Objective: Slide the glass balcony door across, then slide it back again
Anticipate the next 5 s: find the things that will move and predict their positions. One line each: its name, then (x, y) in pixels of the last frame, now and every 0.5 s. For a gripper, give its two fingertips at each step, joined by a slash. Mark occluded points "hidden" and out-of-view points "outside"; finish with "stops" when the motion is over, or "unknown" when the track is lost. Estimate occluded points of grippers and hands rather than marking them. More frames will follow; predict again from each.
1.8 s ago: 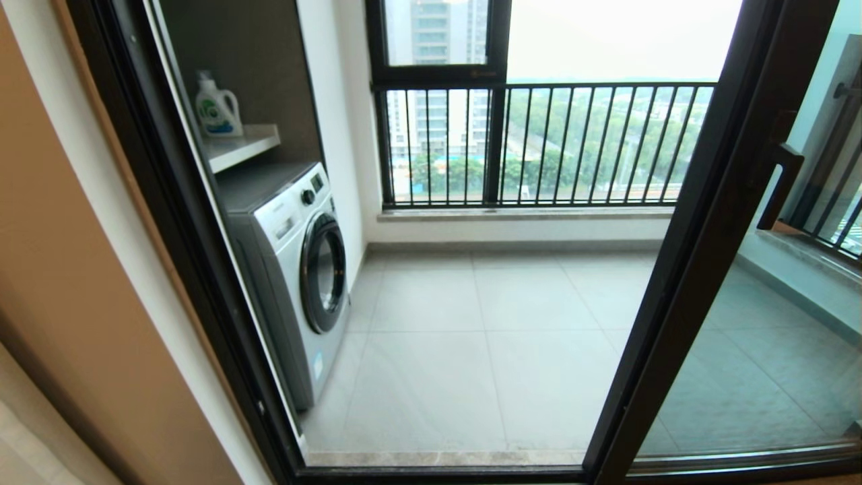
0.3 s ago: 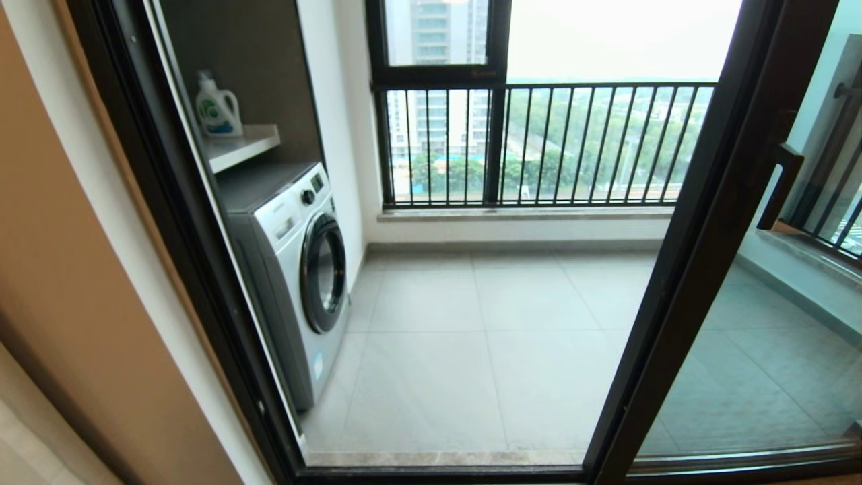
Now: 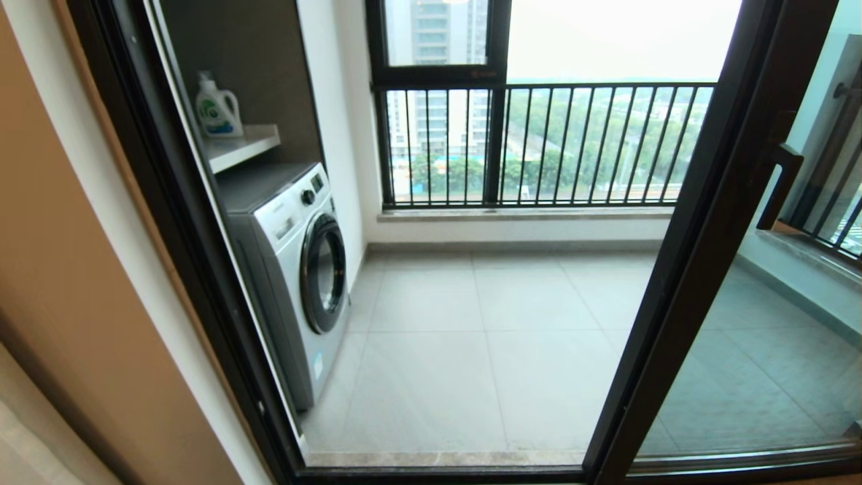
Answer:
right gripper: outside outside outside outside outside (833, 151)/(838, 146) (801, 157)/(805, 151) (783, 161)/(787, 154) (774, 164)/(778, 157) (759, 167)/(763, 160) (738, 169)/(742, 162)

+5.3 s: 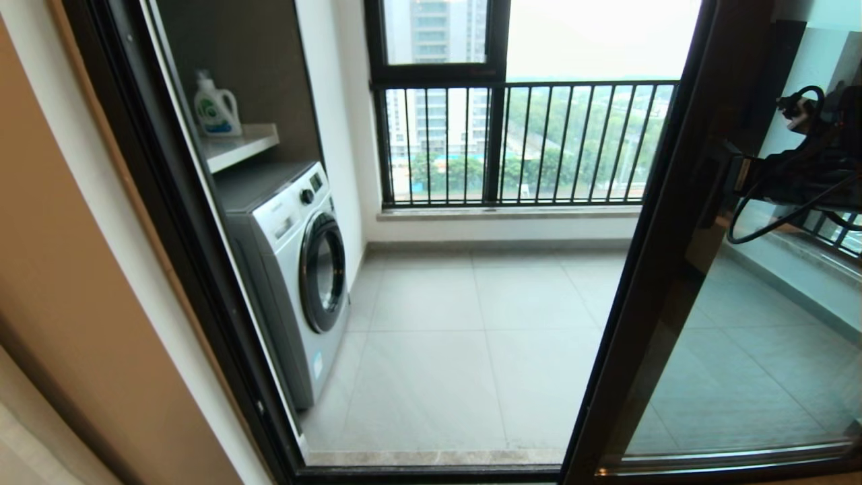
sliding glass door: (748, 261) (737, 260) (726, 259) (719, 258) (712, 255) (707, 254) (697, 251) (681, 245) (665, 240) (652, 236) (643, 233)
right gripper: (717, 171)/(721, 164) (686, 174)/(690, 168) (664, 166)/(668, 159) (643, 171)/(647, 165) (626, 176)/(630, 169) (611, 180)/(615, 174) (585, 183)/(589, 176) (548, 185)/(552, 178) (512, 187)/(516, 181) (483, 191)/(487, 184) (469, 191)/(473, 184)

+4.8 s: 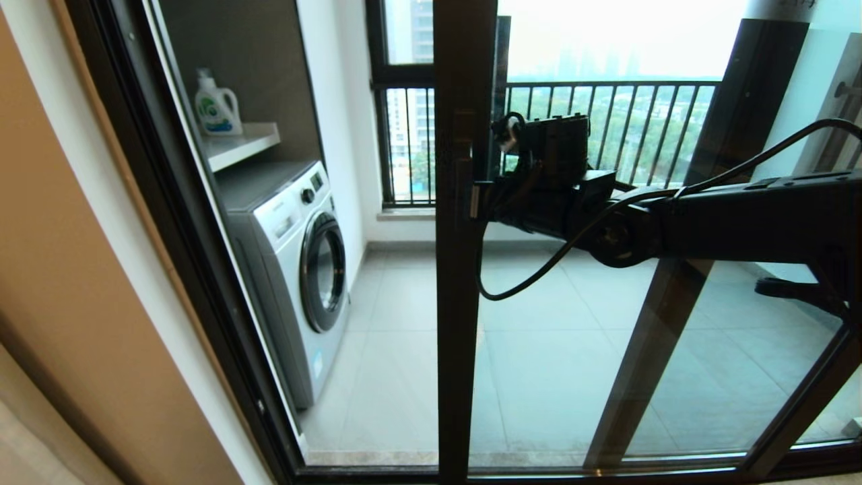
right gripper: (466, 193)/(470, 186) (476, 188)/(480, 182) (528, 186)/(532, 179) outside outside outside outside outside outside outside outside

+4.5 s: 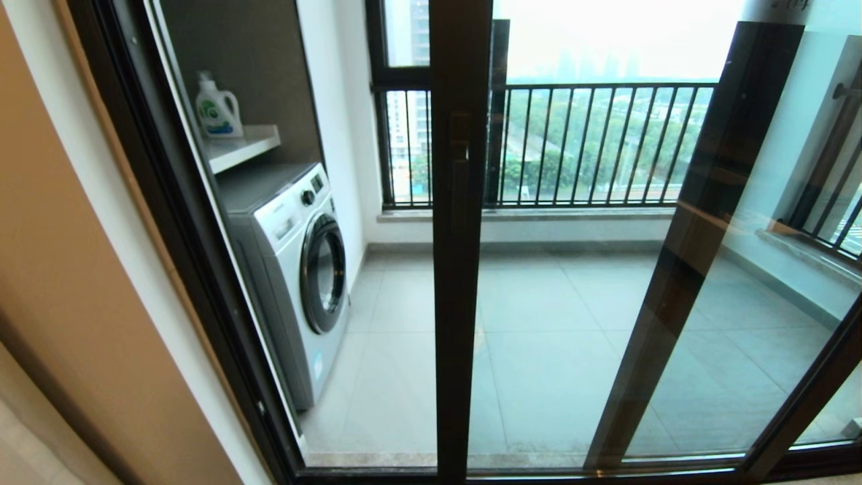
sliding glass door: (641, 232) (641, 232) (641, 232) (641, 232) (641, 232) (641, 232) (640, 231) (639, 231) (637, 230) (627, 229) (613, 227)
left gripper: outside outside (267, 190)/(272, 197) (395, 187)/(400, 192) (446, 182)/(453, 186) (473, 176)/(482, 180) (475, 176)/(484, 180) (471, 176)/(480, 180) (465, 176)/(474, 181) (445, 176)/(455, 181) (419, 181)/(428, 185)

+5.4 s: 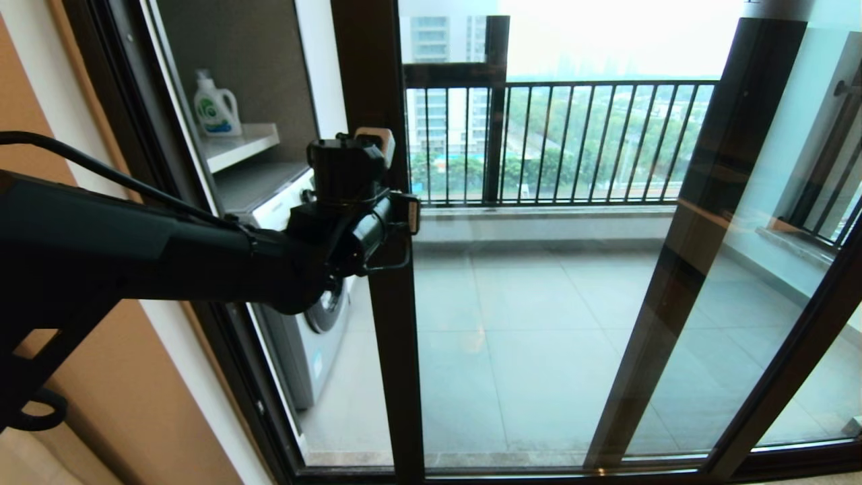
sliding glass door: (598, 224) (585, 222) (572, 220) (561, 219) (548, 218) (531, 217) (517, 216) (504, 216) (492, 216) (480, 216) (471, 216)
left gripper: (391, 189)/(400, 193) (365, 182)/(375, 186) (343, 182)/(352, 186) (324, 189)/(333, 193) (305, 188)/(314, 192) (277, 187)/(286, 191) (253, 190)/(262, 194) (233, 191)/(242, 195) (216, 190)/(226, 194) (199, 188)/(209, 192) (186, 188)/(195, 192)

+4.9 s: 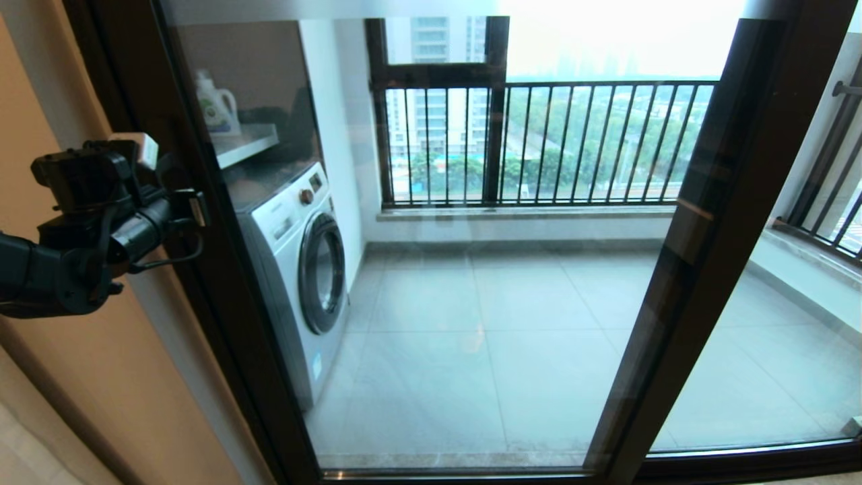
left gripper: (187, 187)/(197, 191) (177, 189)/(187, 193) (173, 190)/(182, 194) (173, 180)/(182, 184) (183, 175)/(191, 179) (168, 189)/(176, 193) (135, 208)/(143, 212) (133, 208)/(142, 212) (146, 212)/(154, 216) (170, 209)/(178, 214) (191, 201)/(199, 206)

